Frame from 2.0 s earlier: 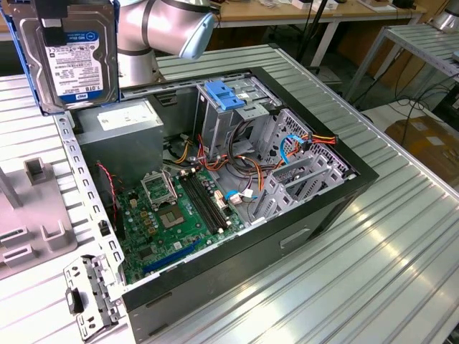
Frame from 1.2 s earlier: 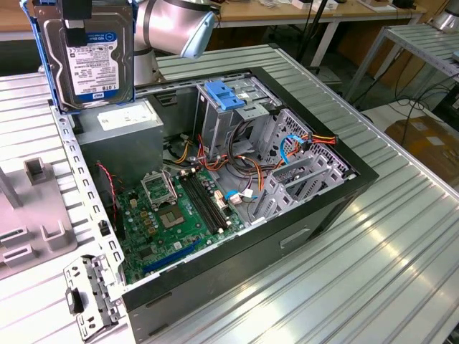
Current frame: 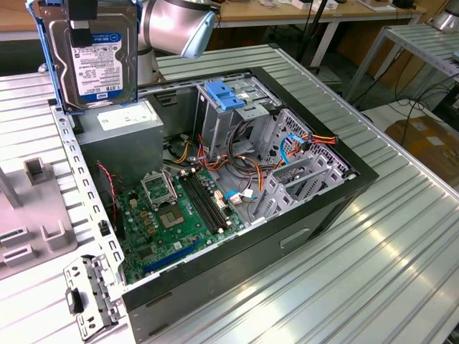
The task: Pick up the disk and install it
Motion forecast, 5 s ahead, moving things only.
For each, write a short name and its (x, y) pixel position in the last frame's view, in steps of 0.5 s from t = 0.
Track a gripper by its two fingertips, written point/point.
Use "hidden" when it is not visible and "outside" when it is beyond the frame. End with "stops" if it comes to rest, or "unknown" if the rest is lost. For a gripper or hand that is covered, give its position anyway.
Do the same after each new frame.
hard disk in blue caddy: (88, 55) (90, 55) (92, 55) (94, 55) (96, 56) (98, 56) (100, 56) (102, 56) (104, 56) (107, 56) (111, 56)
gripper: (86, 44)/(93, 57) (88, 45)/(95, 57) (90, 45)/(97, 58) (92, 45)/(99, 58) (93, 45)/(100, 58) (95, 45)/(102, 58) (97, 45)/(104, 58) (99, 46)/(107, 58) (101, 46)/(109, 59) (105, 46)/(112, 58) (109, 46)/(116, 58)

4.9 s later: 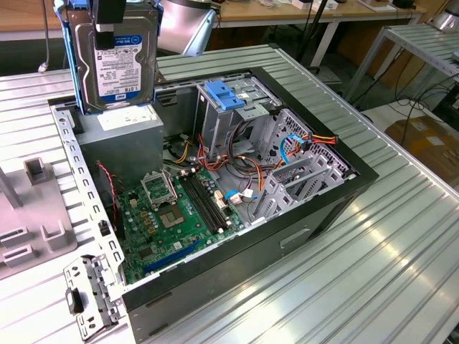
hard disk in blue caddy: (110, 56) (115, 56) (118, 57) (120, 57) (122, 57) (124, 57) (126, 57) (127, 57) (129, 57) stops
gripper: (108, 46)/(115, 58) (113, 45)/(121, 58) (116, 45)/(124, 57) (118, 45)/(126, 57) (119, 45)/(127, 57) (121, 45)/(129, 58) (122, 45)/(130, 58) (124, 45)/(132, 58) (125, 46)/(133, 58) stops

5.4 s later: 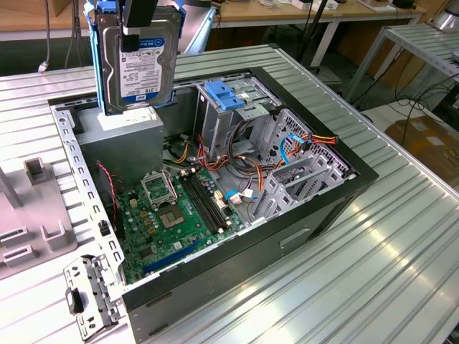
hard disk in blue caddy: (134, 58) (136, 58) (137, 58) (139, 58) (141, 59) (143, 59) (145, 59) (148, 60) (152, 60) (156, 61) (159, 61)
gripper: (130, 47)/(138, 59) (132, 47)/(140, 59) (133, 47)/(141, 60) (135, 48)/(144, 60) (137, 48)/(145, 61) (138, 49)/(146, 61) (139, 49)/(148, 61) (142, 49)/(150, 61) (145, 49)/(154, 61) (149, 49)/(158, 61) (153, 49)/(162, 61)

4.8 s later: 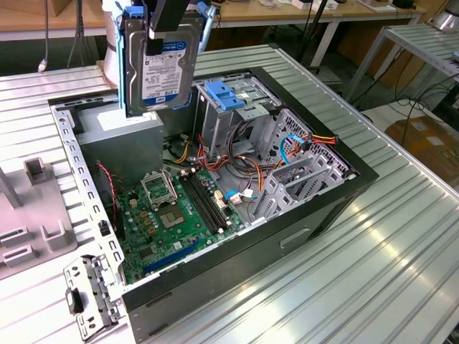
hard disk in blue caddy: (158, 61) (161, 62) (164, 63) (167, 63) (170, 64) (173, 65) (177, 66) (180, 67) (182, 68) (184, 68) (187, 70)
gripper: (152, 49)/(160, 61) (155, 50)/(163, 62) (158, 51)/(167, 63) (161, 52)/(170, 64) (164, 52)/(173, 65) (168, 53)/(177, 66) (171, 54)/(180, 66) (173, 55)/(183, 67) (176, 56)/(185, 68) (178, 56)/(187, 69) (182, 58)/(191, 70)

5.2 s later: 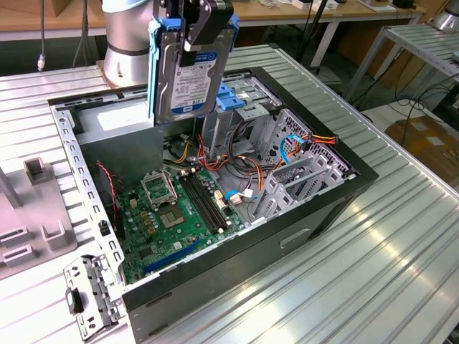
hard disk in blue caddy: (189, 71) (191, 72) (194, 73) (197, 74) (200, 74) (203, 76) (205, 76) (207, 77) (209, 77) (212, 79) (216, 80)
gripper: (182, 58)/(192, 70) (185, 59)/(194, 71) (187, 59)/(197, 72) (191, 60)/(200, 72) (194, 61)/(204, 73) (197, 61)/(207, 74) (199, 62)/(208, 74) (200, 62)/(210, 75) (202, 63)/(212, 75) (205, 63)/(215, 75) (209, 63)/(219, 75)

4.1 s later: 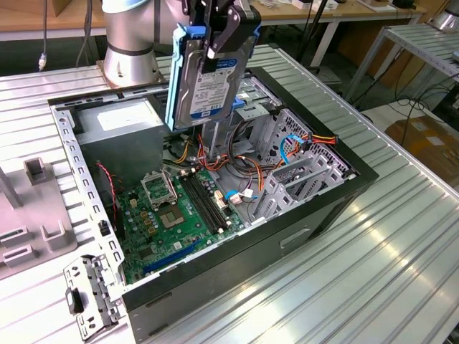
hard disk in blue caddy: (209, 77) (213, 79) (216, 81) (220, 82) (222, 83) (223, 84) (224, 85) (228, 90) (232, 95) (236, 100) (241, 105)
gripper: (203, 63)/(213, 75) (206, 63)/(216, 75) (209, 63)/(220, 75) (213, 66)/(224, 78) (216, 68)/(227, 81) (217, 69)/(227, 81) (217, 69)/(228, 82) (226, 78)/(237, 91) (230, 82)/(241, 95) (233, 85)/(244, 98) (237, 89)/(249, 103)

